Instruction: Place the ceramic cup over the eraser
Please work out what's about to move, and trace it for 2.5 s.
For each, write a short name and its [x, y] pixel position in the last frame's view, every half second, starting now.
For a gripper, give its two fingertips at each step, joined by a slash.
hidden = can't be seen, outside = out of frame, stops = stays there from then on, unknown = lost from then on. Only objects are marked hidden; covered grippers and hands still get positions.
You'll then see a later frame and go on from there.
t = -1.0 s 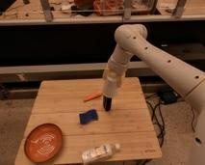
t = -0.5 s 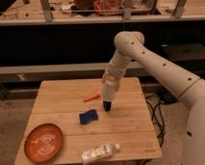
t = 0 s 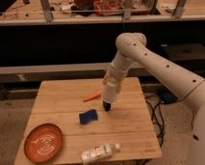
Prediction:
white ceramic cup: [110, 94] [109, 95] [109, 95] [108, 93] [109, 97] [110, 101]
robot's right gripper: [110, 87]/[108, 86] [109, 89]/[108, 88] [109, 88]/[107, 87] [107, 86]/[106, 85] [108, 88]/[106, 87] [116, 98]/[103, 92]

